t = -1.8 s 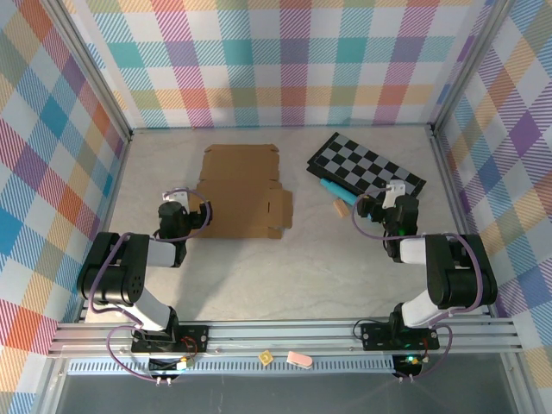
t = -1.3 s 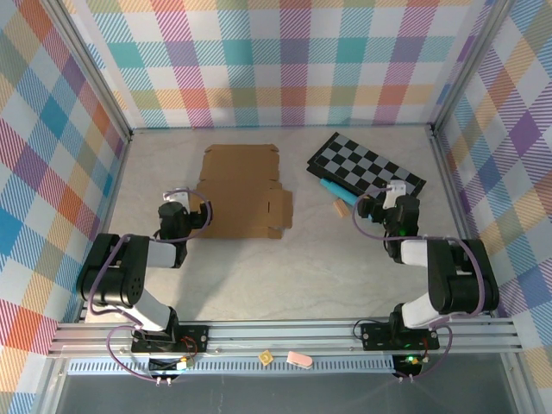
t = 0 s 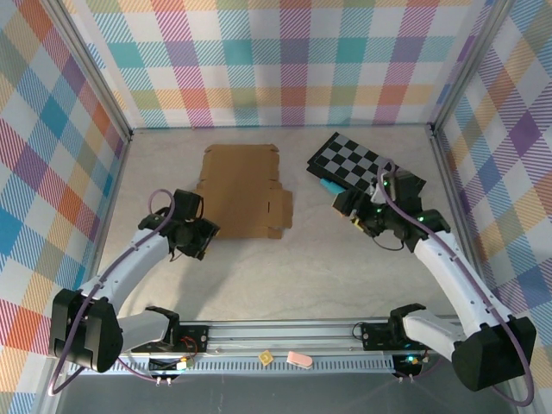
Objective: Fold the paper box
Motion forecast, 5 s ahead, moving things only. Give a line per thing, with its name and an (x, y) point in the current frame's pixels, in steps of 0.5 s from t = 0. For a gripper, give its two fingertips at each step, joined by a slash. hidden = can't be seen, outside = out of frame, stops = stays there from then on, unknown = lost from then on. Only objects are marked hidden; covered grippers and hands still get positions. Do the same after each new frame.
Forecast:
brown cardboard box: (238, 193) (238, 193) (238, 193) (239, 187) (241, 175) (243, 164) (244, 160) (244, 158) (245, 156) (254, 165) (265, 178)
robot's left gripper: (207, 248)/(215, 234) (220, 237)/(223, 225) (222, 241)/(224, 227) (223, 223)/(223, 223) (220, 191)/(220, 191) (228, 179)/(228, 179) (228, 176)/(228, 176) (232, 172)/(232, 172) (233, 170)/(233, 170) (218, 174)/(228, 150) (154, 155)/(169, 127)
robot's right gripper: (335, 204)/(351, 218) (321, 201)/(332, 216) (319, 201)/(329, 216) (318, 201)/(328, 216) (295, 200)/(303, 209) (258, 175)/(265, 189) (250, 170)/(255, 184) (253, 165)/(255, 185) (252, 171)/(252, 187) (253, 162)/(253, 162) (277, 142)/(278, 143)

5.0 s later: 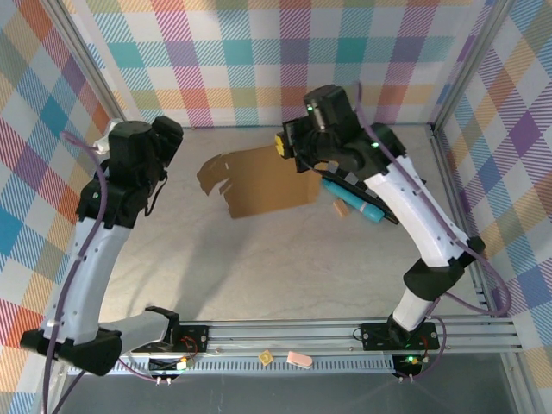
brown cardboard box: (265, 178) (278, 221) (280, 221) (277, 217) (276, 216) (278, 216) (282, 212) (277, 205) (276, 202) (276, 204) (276, 208)
robot's left gripper: (154, 156)/(169, 127) (177, 169)/(191, 151) (206, 186)/(219, 168) (223, 181)/(234, 164) (236, 178)/(244, 165) (193, 185)/(199, 173) (213, 216)/(214, 215) (222, 216)/(222, 212) (231, 202)/(231, 195) (236, 205)/(238, 193) (234, 213)/(238, 202)
robot's right gripper: (278, 143)/(278, 143) (277, 165)/(277, 165) (276, 169)/(276, 169) (277, 167)/(277, 167) (275, 166)/(276, 167) (283, 163)/(284, 163) (288, 165)/(288, 165) (290, 154)/(290, 155) (291, 156)/(291, 156) (293, 153)/(293, 154) (293, 160)/(293, 160)

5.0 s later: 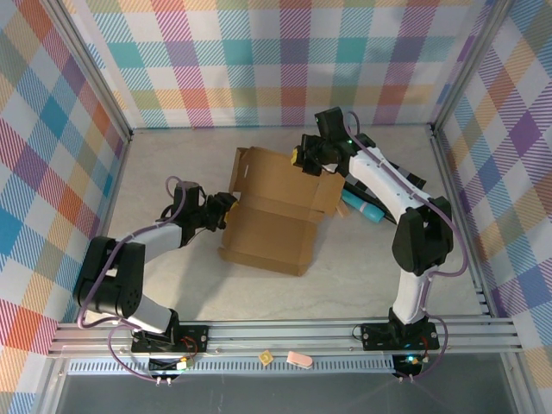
brown cardboard box: (276, 208) (274, 214) (273, 224) (281, 232) (284, 224) (284, 216) (279, 208) (281, 208) (283, 208) stops
robot's left gripper: (234, 213)/(238, 202) (204, 227)/(214, 214) (193, 230)/(202, 219) (208, 221)/(213, 217) (213, 220)/(219, 217) (220, 224)/(227, 222) (224, 226)/(231, 224) (225, 220)/(233, 219) (231, 216)/(240, 215) (232, 215)/(240, 216) (239, 213)/(247, 214)
robot's right gripper: (293, 159)/(293, 160) (279, 167)/(279, 167) (266, 174)/(266, 175) (266, 182)/(266, 183) (264, 177)/(264, 177) (271, 186)/(271, 186) (266, 173)/(266, 173) (266, 175)/(266, 175) (265, 171)/(265, 172) stops

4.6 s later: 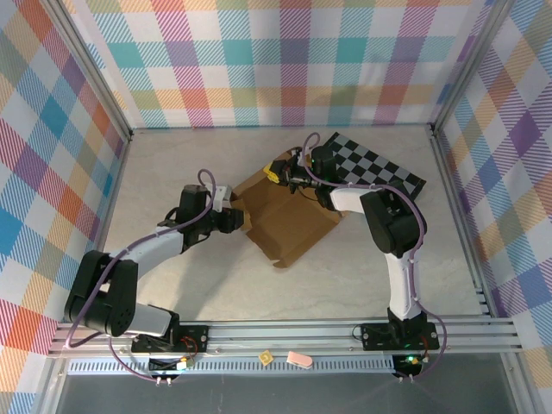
brown cardboard box: (287, 208) (284, 206) (282, 204) (281, 203) (280, 201) (279, 198) (278, 197) (275, 193) (277, 187) stops
robot's left gripper: (235, 214)/(243, 215) (238, 212)/(246, 214) (236, 210)/(245, 211) (236, 207)/(245, 206) (238, 201)/(240, 200) (237, 197)/(242, 196) (238, 194)/(238, 194) (231, 196)/(231, 196) (231, 180)/(232, 180) (231, 189)/(232, 189) (231, 188)/(232, 188)
robot's right gripper: (264, 170)/(264, 171) (264, 169)/(264, 169) (265, 171)/(266, 171) (265, 169)/(265, 170) (267, 166)/(267, 166) (268, 164)/(268, 164) (269, 163)/(269, 163) (261, 155)/(270, 174) (306, 119)/(314, 138) (306, 131)/(315, 145) (314, 172)/(323, 182)

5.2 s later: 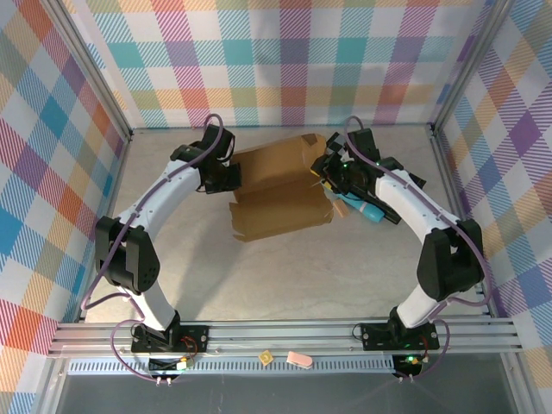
brown cardboard box: (279, 187) (279, 188) (280, 187) (281, 187) (282, 186) (283, 186) (282, 186) (282, 186) (282, 185) (280, 182) (281, 171)
robot's left gripper: (232, 185)/(232, 185) (233, 185)/(234, 185) (234, 185)/(234, 185) (235, 185)/(235, 185) (235, 184)/(235, 184) (235, 184)/(236, 184) (235, 184)/(236, 184) (236, 185)/(236, 184) (236, 185)/(237, 185) (235, 185)/(236, 185) (236, 171)/(237, 171)
robot's right gripper: (314, 170)/(323, 181) (314, 171)/(324, 179) (309, 162)/(317, 170) (308, 167)/(315, 174) (316, 166)/(327, 175) (313, 168)/(322, 175) (319, 172)/(332, 182) (312, 166)/(321, 173) (304, 167)/(312, 173) (297, 171)/(305, 176) (331, 132)/(339, 140)

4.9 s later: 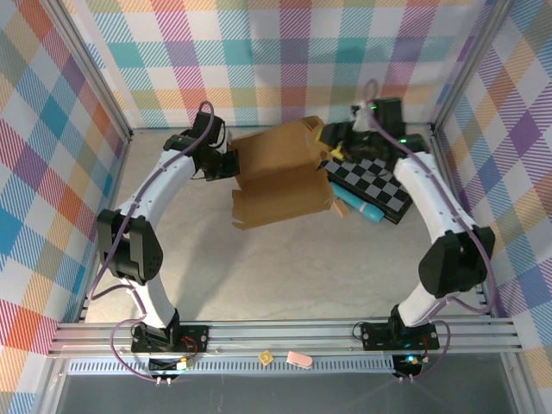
brown cardboard box: (280, 173) (285, 163) (285, 161) (285, 161) (287, 163) (288, 164) (291, 163) (293, 162) (295, 161) (298, 160) (301, 166)
robot's left gripper: (235, 172)/(235, 172) (250, 166)/(251, 166) (254, 167)/(255, 167) (256, 170)/(256, 170) (256, 171)/(256, 171) (255, 171)/(255, 171) (254, 174)/(254, 174) (260, 177)/(260, 176) (262, 176)/(263, 176) stops
robot's right gripper: (318, 139)/(328, 148) (351, 119)/(355, 126) (333, 123)/(337, 129) (323, 129)/(328, 133) (317, 133)/(324, 135) (311, 139)/(323, 137) (319, 140)/(323, 138) (326, 137)/(327, 136) (331, 137)/(331, 137) (329, 134)/(330, 133) (322, 133)/(335, 127)

